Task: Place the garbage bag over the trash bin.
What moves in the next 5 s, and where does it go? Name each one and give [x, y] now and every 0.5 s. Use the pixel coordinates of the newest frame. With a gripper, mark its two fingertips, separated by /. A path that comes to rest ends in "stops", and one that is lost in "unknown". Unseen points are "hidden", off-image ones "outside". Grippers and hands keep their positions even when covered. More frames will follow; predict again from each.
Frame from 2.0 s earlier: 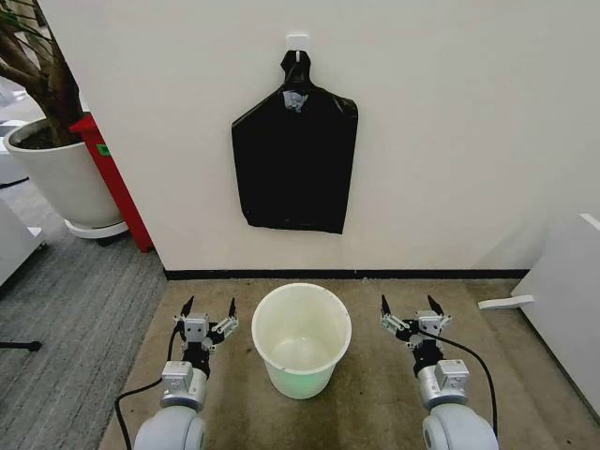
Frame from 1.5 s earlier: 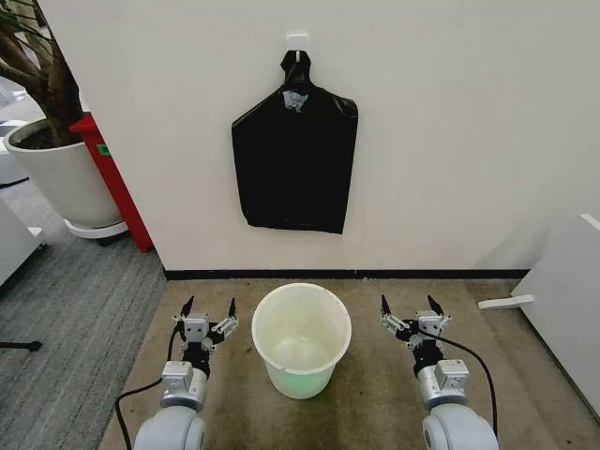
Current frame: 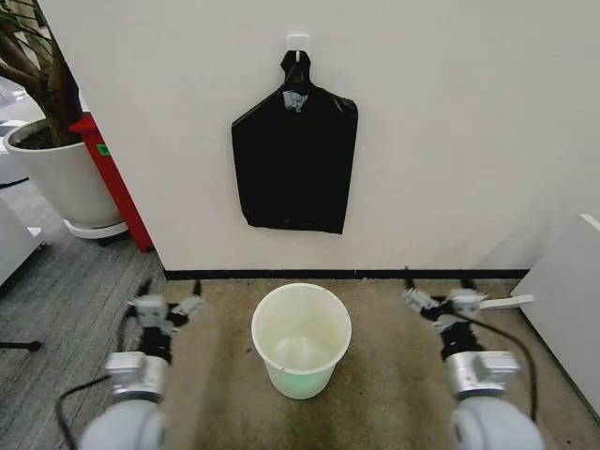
robot's left gripper: [145, 276]/[191, 274] [110, 248]/[167, 250] [115, 259]/[169, 262] [106, 266]/[163, 267] [102, 272]/[159, 272] [100, 270]/[158, 270] [100, 264]/[159, 264] [101, 260]/[159, 260] [101, 259]/[159, 259] [102, 257]/[160, 257] [106, 257]/[163, 258]
robot's right gripper: [459, 264]/[413, 264] [456, 272]/[412, 271] [416, 249]/[385, 239] [337, 191]/[327, 166] [283, 117]/[270, 83] [286, 99]/[270, 62] [288, 101]/[272, 64] [295, 105]/[280, 70] [291, 92]/[285, 77] [291, 97]/[291, 97] [299, 140]/[299, 140]

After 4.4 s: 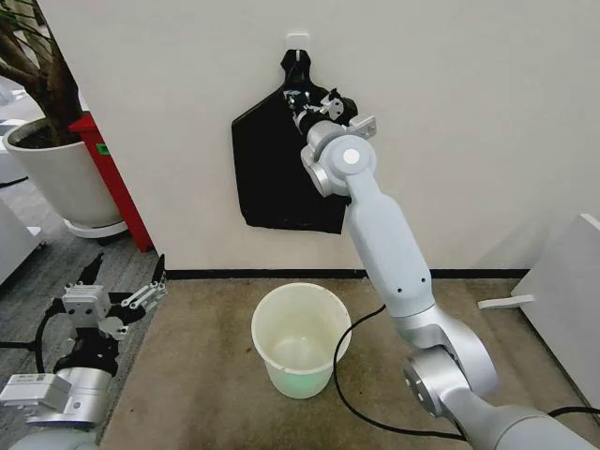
robot's left gripper: [101, 257]/[159, 257] [105, 257]/[162, 258] [106, 256]/[162, 257] [109, 255]/[163, 255] [114, 247]/[167, 249] [134, 183]/[181, 196] [221, 155]/[259, 173] [272, 153]/[307, 175] [286, 153]/[306, 166] [294, 156]/[296, 157] [264, 135]/[264, 135]
robot's right gripper: [290, 94]/[290, 94] [297, 127]/[297, 127] [302, 177]/[302, 177] [308, 223]/[308, 223] [304, 195]/[304, 195] [301, 197]/[301, 197] [297, 200]/[297, 200] [299, 202]/[299, 202] [300, 204]/[300, 204] [301, 201]/[301, 201] [299, 204]/[296, 200]

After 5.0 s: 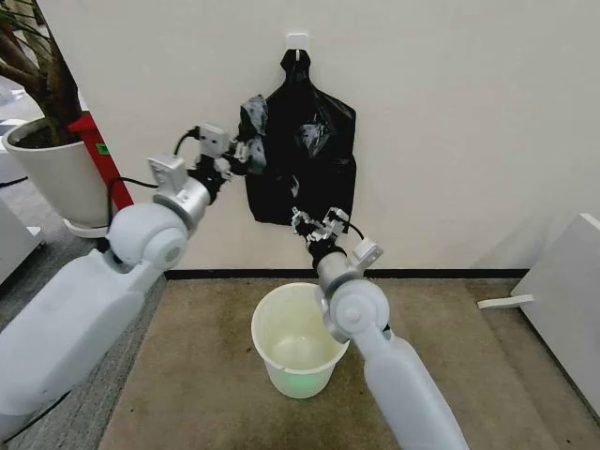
black garbage bag: [296, 155] [290, 157] [291, 157] [290, 157] [290, 157] [292, 156] [299, 154] [298, 158] [293, 162] [295, 196] [297, 208]
robot's left gripper: [264, 135]/[264, 135] [233, 136]/[233, 136] [230, 139]/[230, 139] [232, 142]/[232, 142] [234, 138]/[234, 138] [237, 144]/[237, 144] [237, 155]/[237, 155] [230, 157]/[231, 157] [218, 157]/[218, 157] [227, 186]/[227, 186] [218, 155]/[219, 155]
robot's right gripper: [299, 204]/[296, 200] [336, 182]/[307, 184] [329, 119]/[287, 135] [316, 105]/[277, 130] [314, 128]/[290, 147] [313, 130]/[308, 134] [313, 115]/[313, 115] [324, 112]/[324, 112] [333, 125]/[333, 124] [351, 158]/[351, 158] [380, 139]/[380, 139]

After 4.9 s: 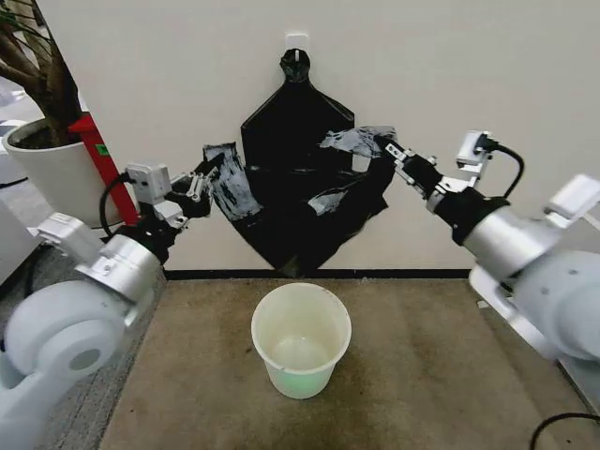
black garbage bag: [299, 201] [289, 239] [284, 246] [283, 257] [286, 277] [289, 297] [292, 317] [293, 336] [297, 350] [298, 345] [298, 344]
robot's left gripper: [221, 162]/[221, 162] [206, 146]/[206, 146] [202, 141]/[202, 141] [182, 129]/[182, 129] [218, 196]/[218, 196] [220, 232]/[220, 232] [220, 298]/[220, 298] [230, 337]/[230, 337] [238, 358]/[238, 358] [235, 351]/[235, 351] [238, 347]/[238, 347]
robot's right gripper: [375, 138]/[375, 138] [374, 160]/[373, 160] [365, 168]/[365, 167] [349, 158]/[349, 157] [347, 223]/[347, 222] [347, 267]/[347, 267] [366, 314]/[365, 314] [358, 363]/[358, 363] [359, 379]/[359, 379] [366, 352]/[366, 352] [358, 340]/[358, 340]

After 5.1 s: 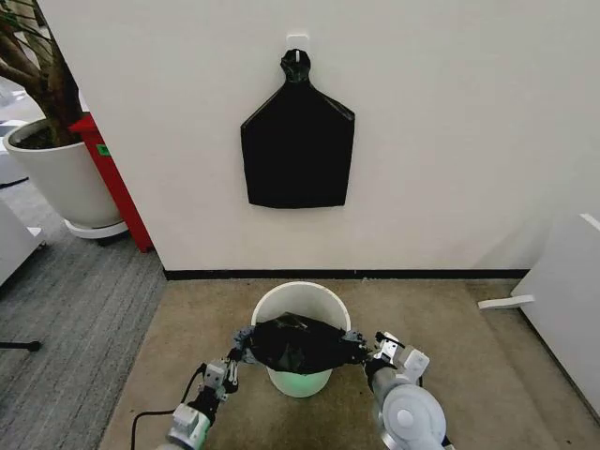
robot's left gripper: [241, 344]/[241, 344] [251, 349]/[251, 349] [251, 345]/[251, 345] [233, 348]/[245, 354] [224, 361]/[252, 379] [209, 321]/[241, 335] [213, 323]/[243, 335] [216, 333]/[244, 347] [215, 329]/[243, 343] [210, 328]/[239, 342] [208, 324]/[237, 338]
robot's right gripper: [354, 341]/[354, 341] [346, 342]/[346, 342] [343, 343]/[341, 342] [359, 351]/[342, 342] [374, 360]/[343, 354] [378, 351]/[349, 339] [377, 358]/[350, 343] [393, 357]/[364, 344] [408, 345]/[375, 347] [394, 339]/[362, 352] [341, 331]/[314, 343]

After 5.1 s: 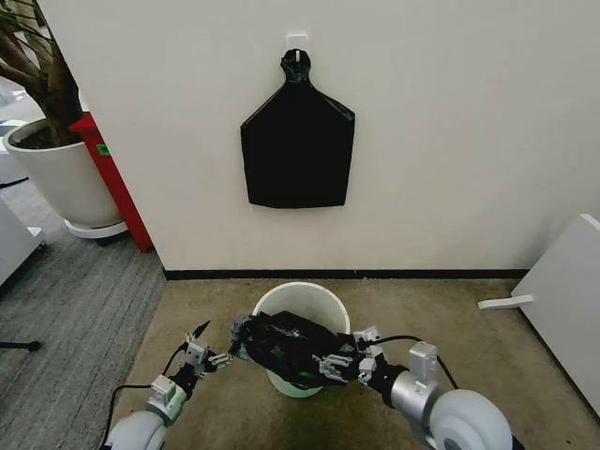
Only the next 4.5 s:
black garbage bag: [296, 350] [297, 351] [298, 351] [297, 350] [296, 348] [298, 350] [300, 354] [301, 354] [307, 350] [312, 343]
robot's left gripper: [209, 324]/[237, 338] [212, 326]/[241, 340] [213, 326]/[242, 342] [208, 334]/[235, 359] [187, 324]/[217, 342] [204, 351]/[227, 381] [214, 359]/[232, 397] [230, 372]/[243, 416] [236, 338]/[258, 379] [251, 306]/[280, 347]
robot's right gripper: [335, 335]/[309, 347] [328, 347]/[318, 351] [328, 339]/[328, 339] [337, 326]/[337, 326] [340, 328]/[340, 328] [347, 323]/[347, 323] [351, 315]/[351, 315] [351, 312]/[351, 312] [352, 316]/[352, 316] [356, 323]/[356, 323]

